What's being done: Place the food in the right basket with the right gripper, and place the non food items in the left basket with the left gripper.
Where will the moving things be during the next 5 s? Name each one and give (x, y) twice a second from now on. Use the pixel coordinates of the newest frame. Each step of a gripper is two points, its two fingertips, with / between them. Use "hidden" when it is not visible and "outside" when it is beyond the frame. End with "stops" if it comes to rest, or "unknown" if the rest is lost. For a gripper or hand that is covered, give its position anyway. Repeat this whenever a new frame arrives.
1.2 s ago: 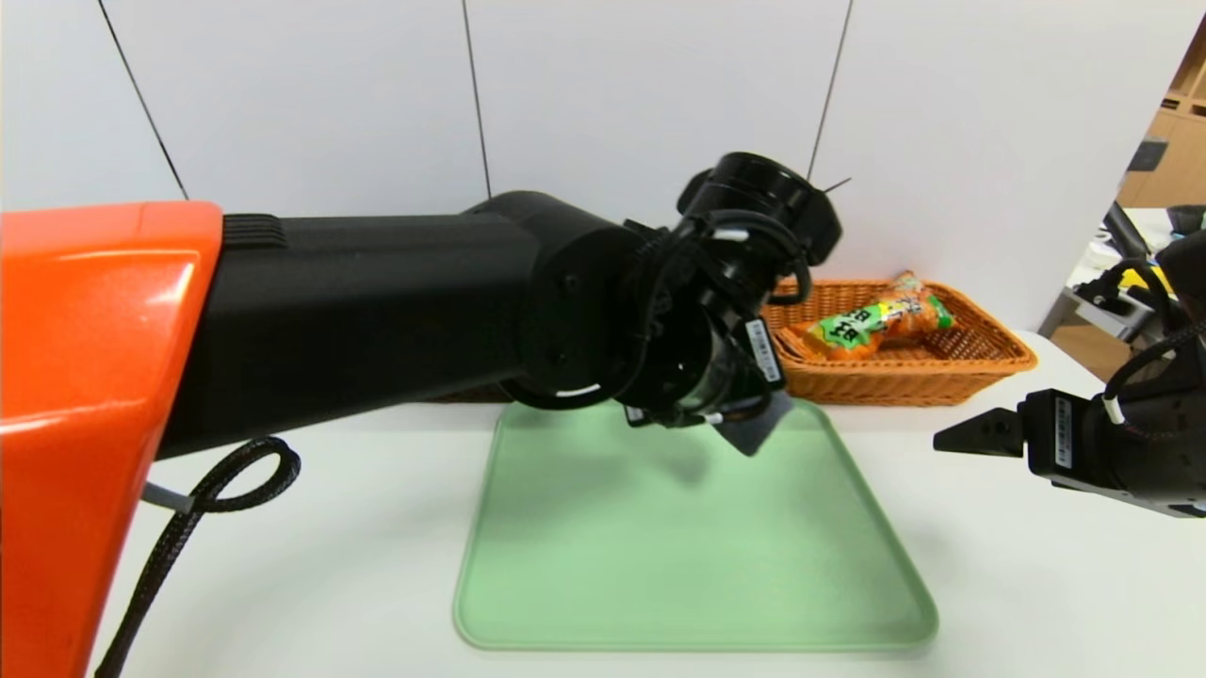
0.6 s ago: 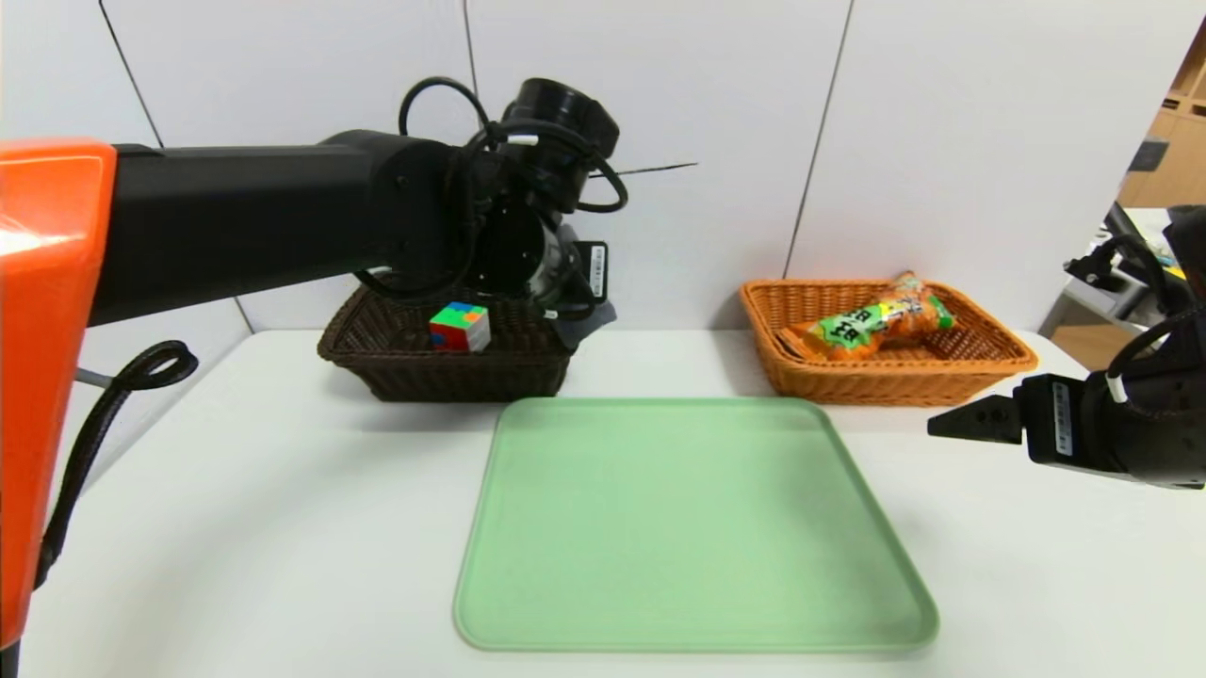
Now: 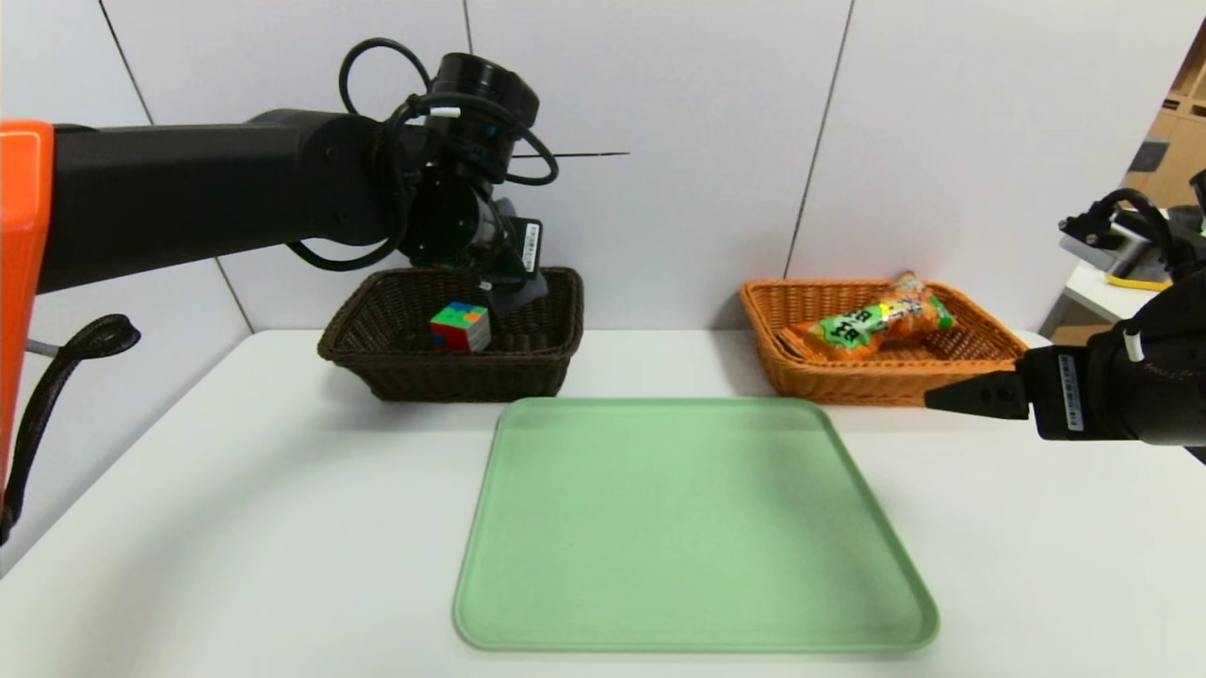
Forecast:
dark gray computer mouse: (514, 290) (489, 312) (496, 328) (500, 337) stops
robot's left gripper: (499, 254)/(501, 254) (455, 273)/(476, 276) (431, 273)/(493, 281) (415, 269)/(495, 273) (316, 229)/(426, 228) (61, 240)/(218, 217) outside outside outside outside outside
robot's right gripper: (938, 401)/(1045, 400) (940, 404)/(1048, 398) (941, 412)/(1049, 406) (956, 396)/(1066, 391) (1028, 379)/(1150, 383) (1120, 427)/outside outside outside outside outside outside

